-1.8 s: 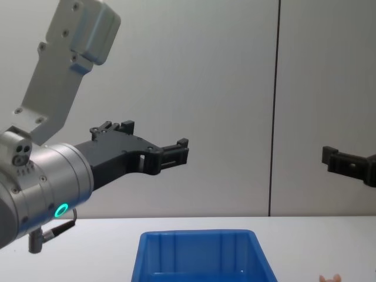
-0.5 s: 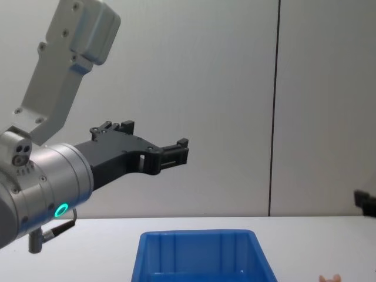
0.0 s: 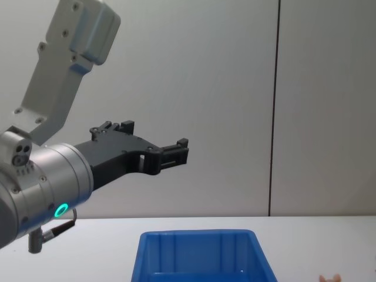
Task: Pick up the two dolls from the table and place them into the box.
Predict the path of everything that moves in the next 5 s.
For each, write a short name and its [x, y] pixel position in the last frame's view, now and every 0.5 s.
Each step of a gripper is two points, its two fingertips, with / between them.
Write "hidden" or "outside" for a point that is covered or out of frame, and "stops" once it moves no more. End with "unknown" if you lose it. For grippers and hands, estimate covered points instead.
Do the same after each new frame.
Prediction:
brown toy lion: hidden hidden hidden [374, 264] [363, 241] hidden hidden hidden hidden hidden hidden
right gripper: outside outside outside outside [360, 237]/[375, 227] [327, 241]/[346, 228] [272, 247]/[296, 230] [217, 254]/[246, 231] [251, 255]/[289, 230] [293, 269]/[329, 250] [320, 281]/[352, 270]

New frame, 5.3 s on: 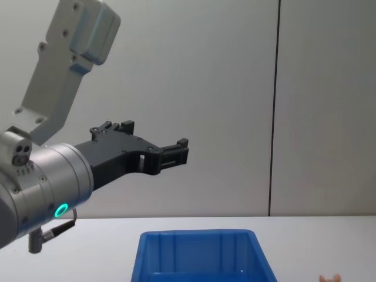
pink toy pig: [331, 280] [327, 279] [324, 260] [292, 222] [261, 220] [244, 247] [226, 274] [223, 279] stops
left gripper: [129, 125]/[184, 143] [129, 125]/[184, 143] [129, 125]/[184, 143] [129, 125]/[184, 143] [129, 125]/[184, 143] [129, 125]/[184, 143] [129, 125]/[184, 143] [99, 148]/[157, 166] [61, 177]/[123, 194] [38, 229]/[96, 243] [19, 271]/[73, 281]
right gripper: outside outside [319, 269]/[341, 257] [288, 242]/[310, 230] [270, 228]/[296, 213] [276, 236]/[308, 215] [282, 244]/[320, 217] [292, 247]/[331, 219] [302, 250]/[341, 221] stops

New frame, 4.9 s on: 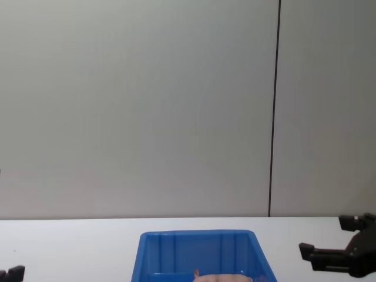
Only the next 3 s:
left gripper: [19, 271]/[73, 281] outside outside outside outside outside [150, 164]/[172, 173]

